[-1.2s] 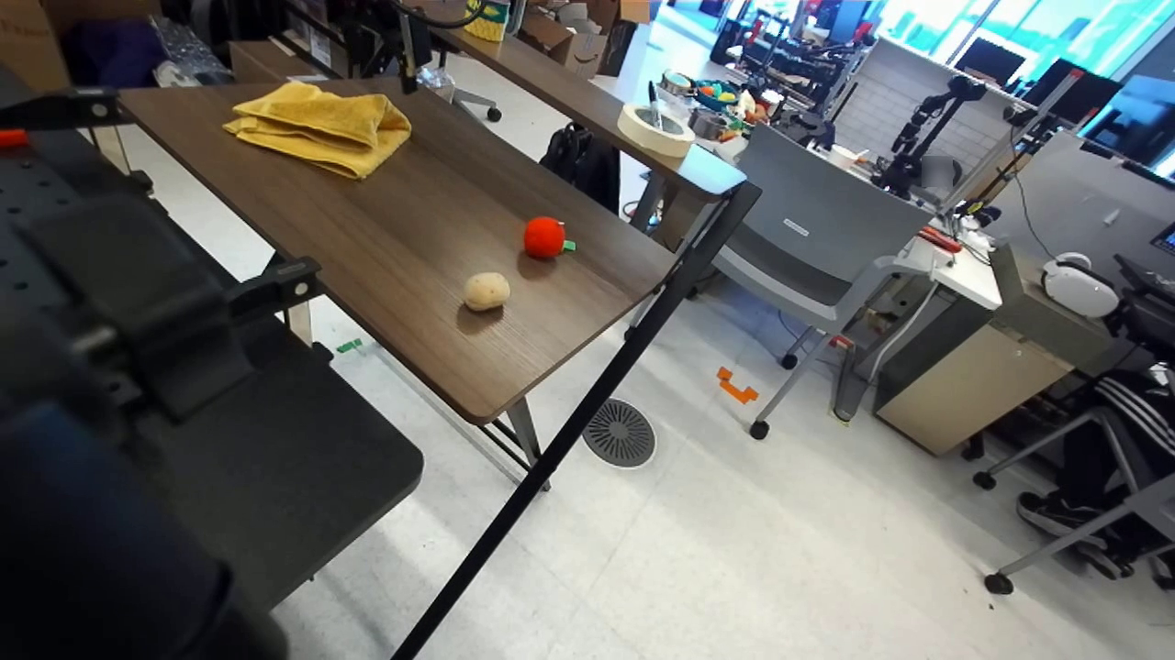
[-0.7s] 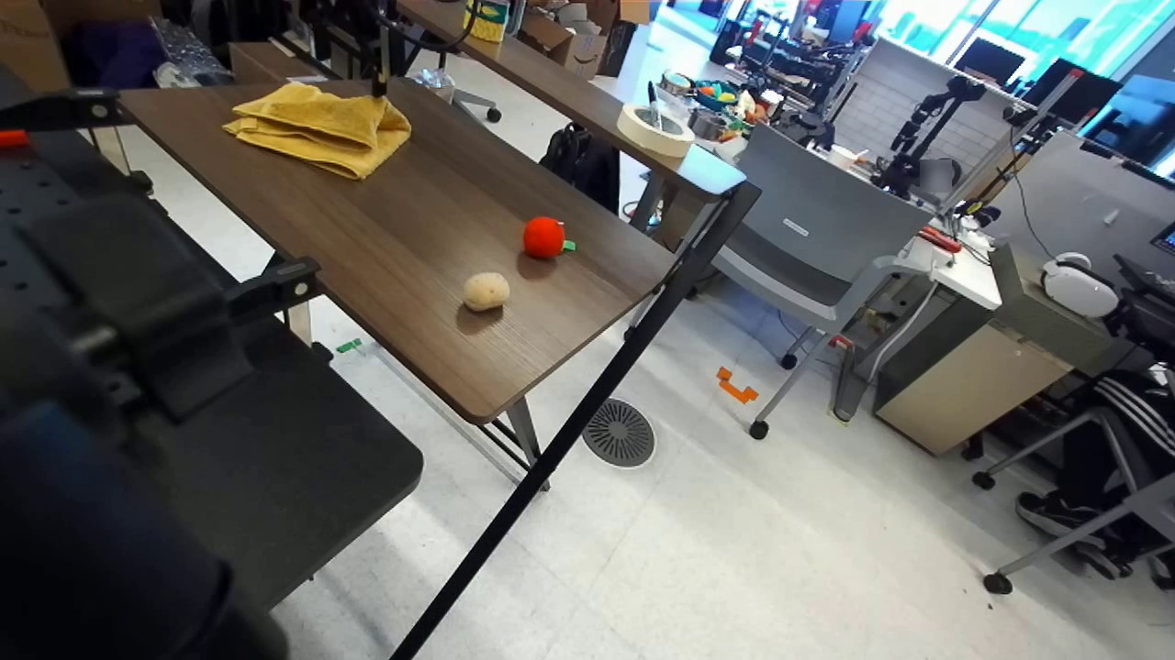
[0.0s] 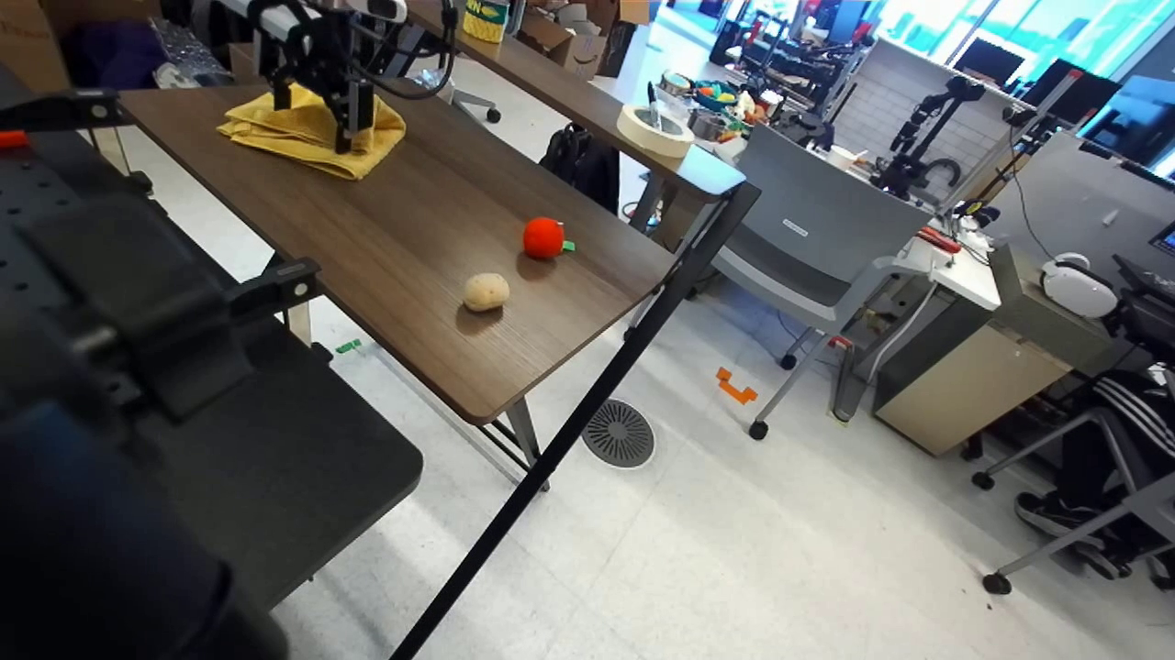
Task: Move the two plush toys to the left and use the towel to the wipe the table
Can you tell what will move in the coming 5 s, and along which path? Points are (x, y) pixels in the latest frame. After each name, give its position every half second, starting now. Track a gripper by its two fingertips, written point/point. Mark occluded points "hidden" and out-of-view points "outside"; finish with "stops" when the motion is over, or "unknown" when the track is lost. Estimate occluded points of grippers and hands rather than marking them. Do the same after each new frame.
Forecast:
yellow towel: (318, 128) (359, 147) (443, 196) (333, 153) (208, 110) (347, 179) (348, 178) (316, 159) (333, 163) (385, 186) (348, 141)
gripper: (343, 149)/(287, 118) (378, 168)/(326, 141) (454, 229)/(408, 203) (352, 193)/(291, 173) (239, 154)/(160, 138) (377, 215)/(313, 198) (387, 224)/(322, 208) (286, 165)/(211, 157) (376, 192)/(311, 182) (419, 213)/(358, 199) (371, 161)/(311, 148)

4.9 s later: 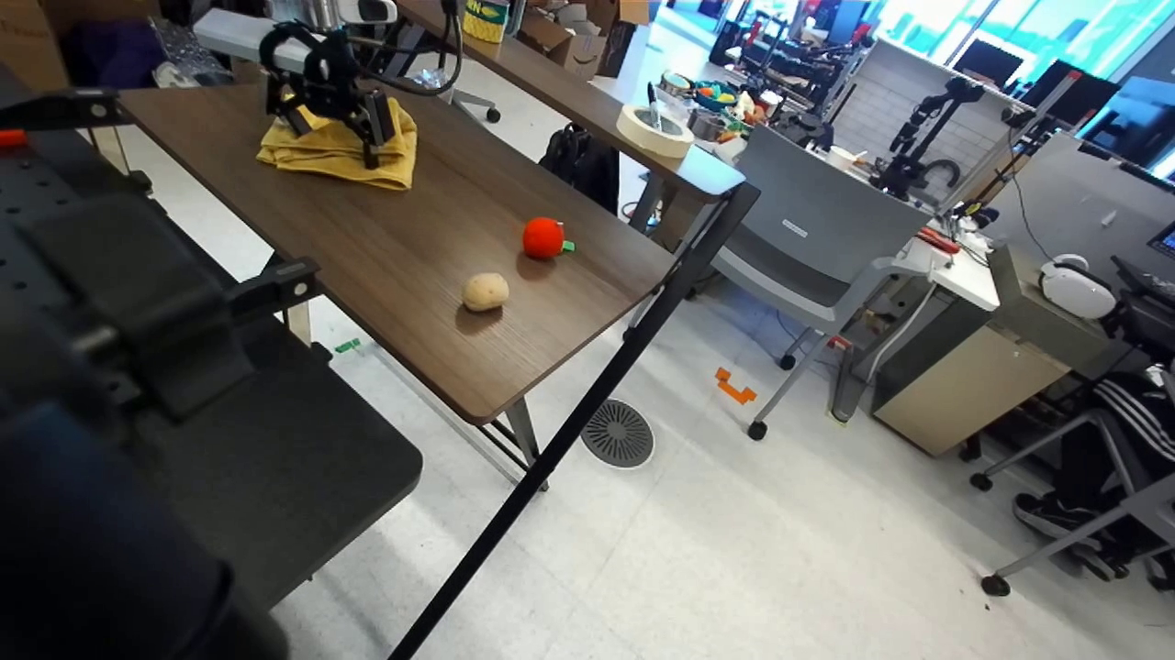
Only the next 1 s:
yellow towel: (341, 141) (394, 142) (439, 143)
gripper: (374, 170)/(313, 156) (430, 133)/(379, 119) (478, 162)/(429, 146)

